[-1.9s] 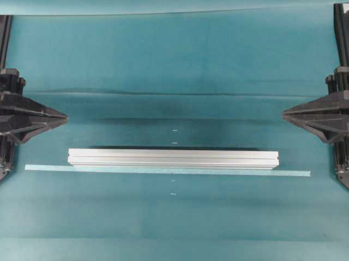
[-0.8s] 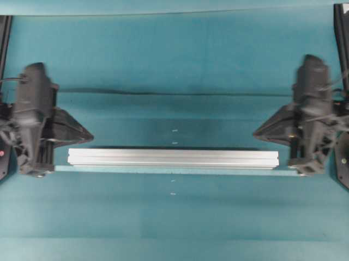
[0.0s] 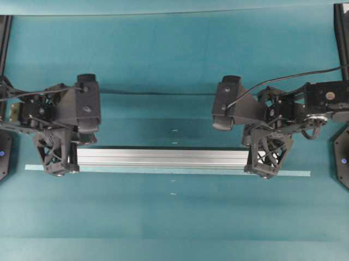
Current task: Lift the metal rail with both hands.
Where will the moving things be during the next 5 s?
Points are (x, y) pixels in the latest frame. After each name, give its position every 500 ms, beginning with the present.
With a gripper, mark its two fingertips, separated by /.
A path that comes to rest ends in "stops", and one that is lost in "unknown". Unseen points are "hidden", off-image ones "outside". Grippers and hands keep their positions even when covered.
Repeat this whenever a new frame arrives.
silver metal rail: (173, 158) (173, 158) (173, 158) (173, 158) (173, 158) (173, 158) (173, 158) (174, 159) (174, 159) (174, 156) (174, 140)
robot's left gripper: (100, 141)/(100, 141) (101, 129)/(102, 154) (104, 128)/(103, 166) (108, 132)/(108, 168) (114, 136)/(114, 170) (111, 140)/(111, 173) (112, 141)/(112, 173) (114, 157)/(114, 168) (114, 157)/(114, 168) (113, 153)/(112, 165) (97, 134)/(97, 148)
robot's right gripper: (241, 147)/(241, 146) (237, 161)/(237, 133) (235, 167)/(235, 130) (237, 174)/(237, 138) (233, 176)/(233, 142) (236, 178)/(236, 145) (233, 178)/(234, 145) (233, 170)/(233, 157) (233, 170)/(233, 158) (236, 167)/(237, 154) (244, 152)/(245, 137)

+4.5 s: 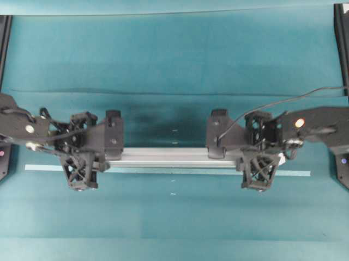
silver metal rail: (174, 157) (174, 141) (174, 125) (174, 109) (173, 106) (172, 103) (174, 104) (173, 121) (170, 135) (172, 145) (173, 153)
robot's left gripper: (113, 153)/(112, 165) (98, 135)/(98, 149) (89, 120)/(89, 136) (80, 105)/(81, 123) (80, 100)/(81, 118) (80, 99)/(81, 117) (85, 99)/(86, 117) (96, 114)/(97, 129) (102, 128)/(103, 141) (107, 139)/(107, 151) (110, 147)/(110, 159)
robot's right gripper: (236, 168)/(237, 155) (244, 153)/(244, 138) (258, 137)/(259, 120) (272, 122)/(274, 103) (272, 120)/(274, 100) (269, 118)/(271, 98) (268, 118)/(271, 99) (252, 136)/(255, 119) (240, 147)/(241, 132) (235, 154)/(236, 141) (233, 164)/(234, 151)

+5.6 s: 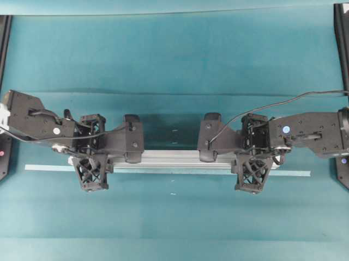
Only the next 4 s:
robot's left gripper: (113, 154)/(113, 165) (113, 150)/(113, 161) (113, 153)/(113, 164) (113, 153)/(113, 164) (114, 153)/(114, 164) (117, 154)/(117, 165) (122, 144)/(122, 176) (119, 138)/(117, 172) (98, 119)/(92, 160)
robot's right gripper: (234, 169)/(235, 156) (232, 168)/(233, 156) (231, 170)/(232, 157) (231, 170)/(232, 157) (231, 169)/(232, 156) (232, 169)/(233, 156) (226, 183)/(229, 150) (220, 170)/(225, 136) (226, 151)/(230, 113)

